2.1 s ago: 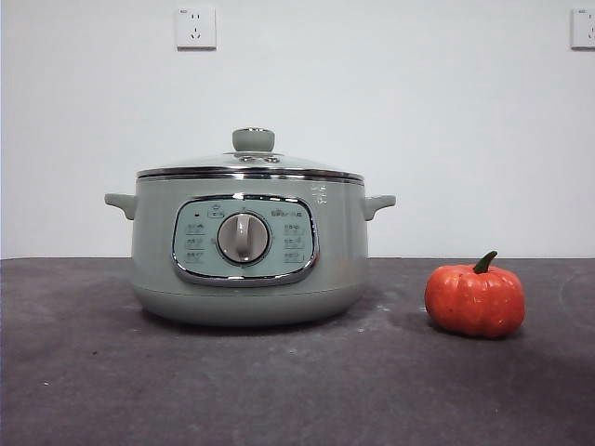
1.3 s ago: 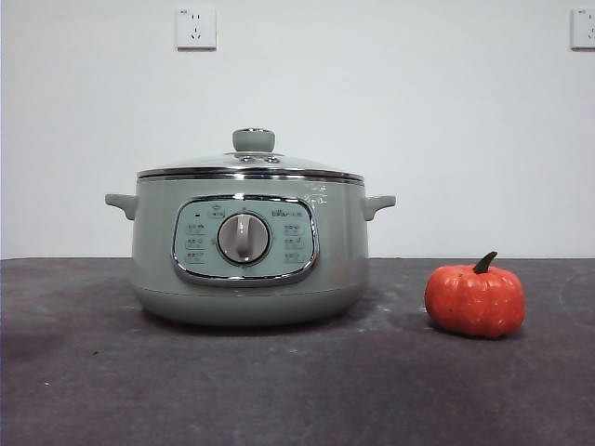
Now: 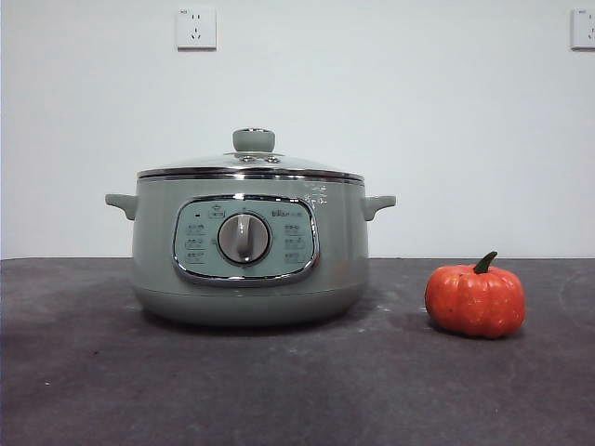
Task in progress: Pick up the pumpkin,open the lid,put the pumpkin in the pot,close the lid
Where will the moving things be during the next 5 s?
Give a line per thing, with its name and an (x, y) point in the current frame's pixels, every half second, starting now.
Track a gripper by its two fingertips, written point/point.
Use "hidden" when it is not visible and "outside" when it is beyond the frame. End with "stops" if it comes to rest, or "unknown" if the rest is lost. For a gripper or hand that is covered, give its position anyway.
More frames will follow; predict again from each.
orange pumpkin: (475, 298) (475, 298) (475, 298) (477, 294) (499, 154) hidden hidden hidden hidden (508, 2) (406, 42)
glass pot lid with green knob: (251, 159) (251, 159) (251, 159) (251, 159) (251, 159) (251, 159) (251, 159) (251, 159) (251, 159) (222, 100) hidden
left gripper: outside outside outside outside (80, 22)/(125, 0) (159, 71)/(209, 44) (225, 132)/(281, 109) (231, 151)/(283, 137) (234, 150)/(278, 142) (201, 82)/(247, 75) outside
right gripper: outside (486, 98)/(567, 141) (434, 247)/(515, 253) (432, 296)/(521, 290) (457, 148)/(549, 154) outside outside outside outside (460, 0)/(561, 4) (365, 32)/(451, 51)

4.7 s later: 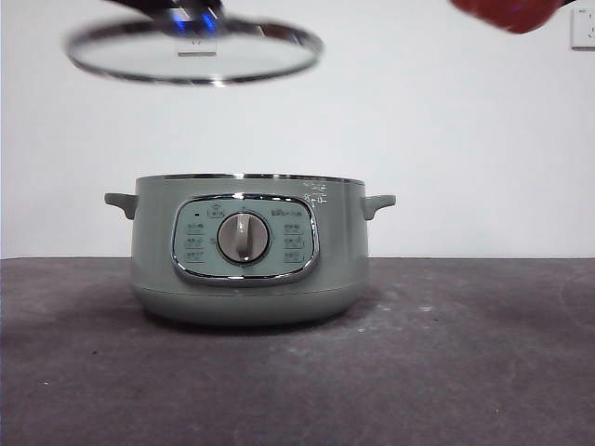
orange pumpkin: (508, 2) (319, 76) hidden hidden hidden hidden hidden hidden hidden hidden hidden
glass pot lid with green knob: (194, 46) hidden hidden hidden (154, 6) (190, 53) (234, 112) (245, 140) (251, 156) stops
left gripper: (169, 20)/(221, 11) outside outside outside outside (196, 58)/(242, 52) (216, 87)/(261, 82) (229, 119)/(271, 113) (236, 145)/(276, 139) (235, 149)/(275, 144) (233, 149)/(283, 135)
right gripper: (460, 0)/(561, 4) (283, 61)/(357, 94) (239, 202)/(307, 207) (240, 180)/(308, 181) outside outside outside outside outside outside outside

